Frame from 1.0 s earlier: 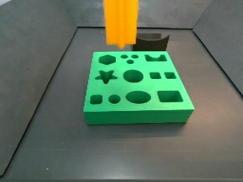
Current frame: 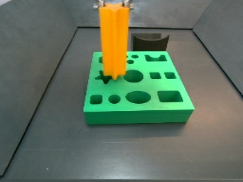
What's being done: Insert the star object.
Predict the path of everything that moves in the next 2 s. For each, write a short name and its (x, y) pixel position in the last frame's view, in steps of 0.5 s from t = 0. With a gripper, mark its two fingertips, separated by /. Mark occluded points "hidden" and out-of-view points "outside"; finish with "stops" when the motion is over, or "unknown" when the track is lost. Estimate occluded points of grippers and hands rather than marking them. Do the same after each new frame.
orange star-shaped peg: (114, 42) (109, 44) (106, 46) (105, 49) (101, 53)
robot gripper: (102, 10)/(126, 10) (96, 13)/(120, 13) (94, 15)/(118, 15) (93, 19)/(117, 19) (89, 23)/(112, 23)

